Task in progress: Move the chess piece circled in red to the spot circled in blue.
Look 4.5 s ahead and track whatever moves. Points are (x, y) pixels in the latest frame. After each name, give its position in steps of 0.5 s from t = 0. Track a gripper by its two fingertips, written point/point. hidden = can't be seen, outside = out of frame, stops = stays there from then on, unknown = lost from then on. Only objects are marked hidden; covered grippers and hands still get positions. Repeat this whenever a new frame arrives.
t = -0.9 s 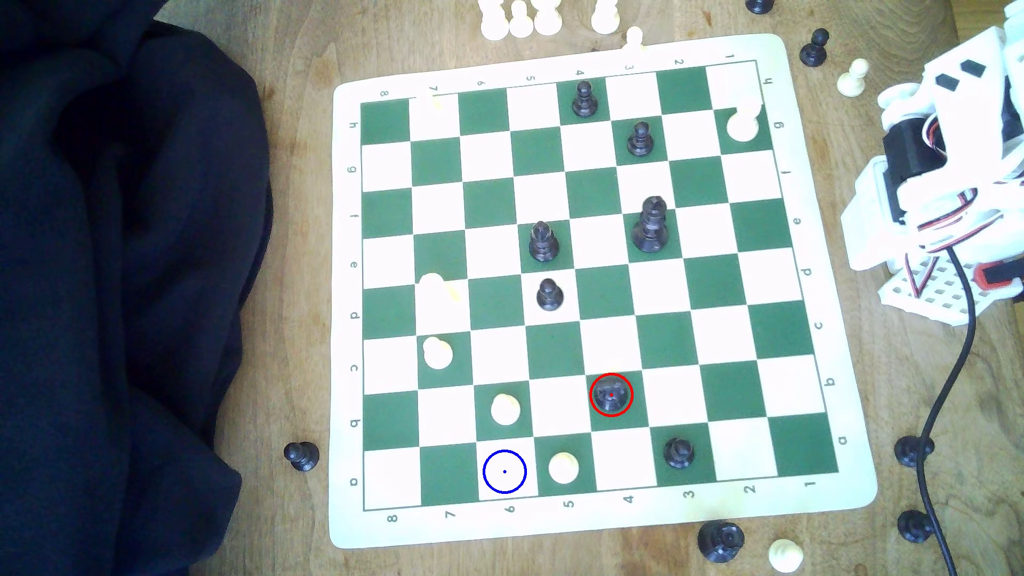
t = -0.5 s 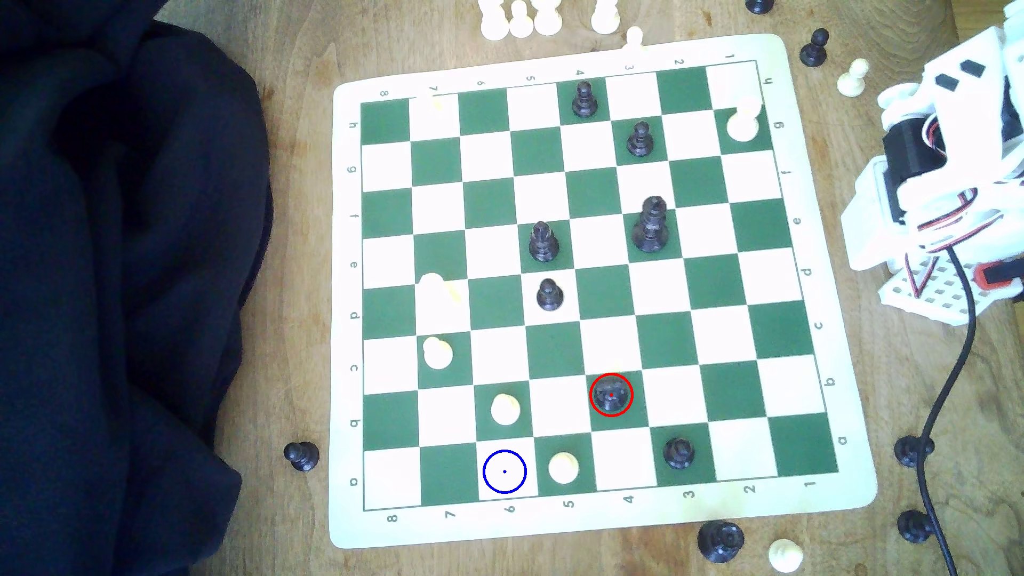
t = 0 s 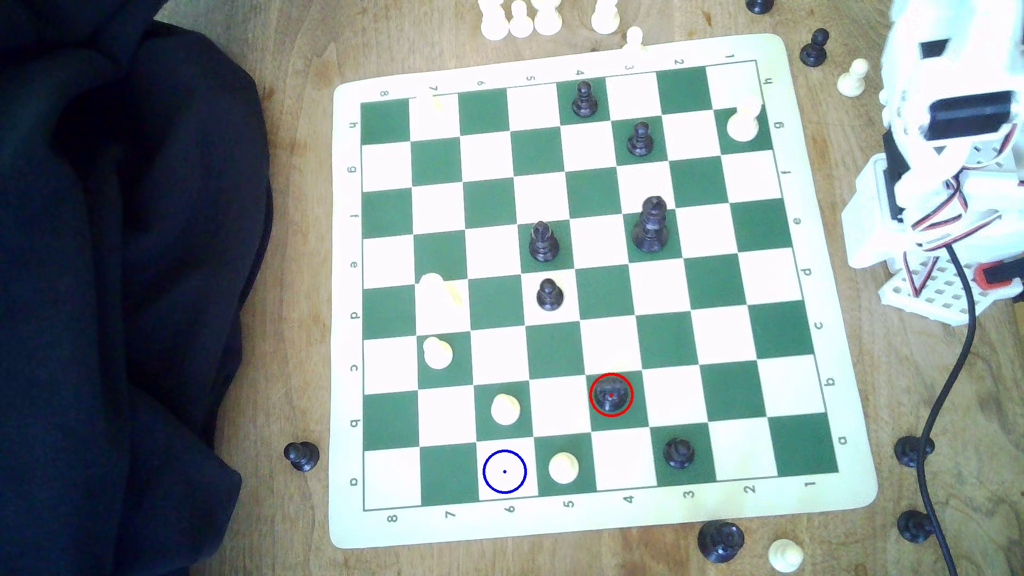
black chess piece: (610, 394) (610, 394) (610, 394) (610, 394) (610, 394) (610, 394) (609, 394) (608, 395) (591, 403) (526, 466)
gripper: outside (644, 56)/(644, 57) (622, 237)/(632, 271) (685, 319)/(704, 364) (652, 360)/(666, 389) (618, 370)/(629, 394) (605, 388)/(615, 408) (596, 395)/(602, 405) (592, 390)/(594, 394) (511, 465)/(514, 470)

